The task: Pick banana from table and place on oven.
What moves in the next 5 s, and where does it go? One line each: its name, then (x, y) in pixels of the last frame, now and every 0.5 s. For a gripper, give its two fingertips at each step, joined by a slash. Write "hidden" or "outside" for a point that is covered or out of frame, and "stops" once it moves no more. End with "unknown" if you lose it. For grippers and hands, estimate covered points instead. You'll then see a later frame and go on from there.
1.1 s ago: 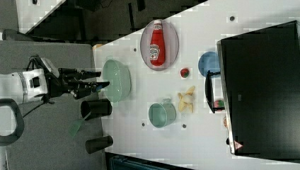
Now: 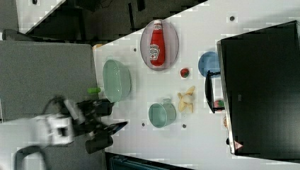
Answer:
peeled toy banana: (187, 99) (187, 99) (187, 99) (185, 97) (181, 94) (178, 90) (164, 88) (148, 86) (133, 84) (183, 88) (235, 91)
black robot gripper: (114, 103)/(127, 123) (137, 99)/(150, 116) (160, 94)/(172, 110) (173, 92)/(184, 105) (173, 92)/(183, 101) (173, 93)/(182, 98) (158, 91)/(168, 97) (142, 89)/(153, 96) (125, 87)/(138, 95) (174, 92)/(188, 101) (225, 96)/(240, 106)

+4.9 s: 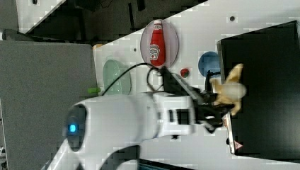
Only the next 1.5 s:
peeled toy banana: (230, 91) (247, 92) (247, 94) (247, 96)
black robot gripper: (219, 96)/(234, 106) (233, 95)/(247, 105) (203, 89)/(223, 102) (173, 82)/(199, 99)

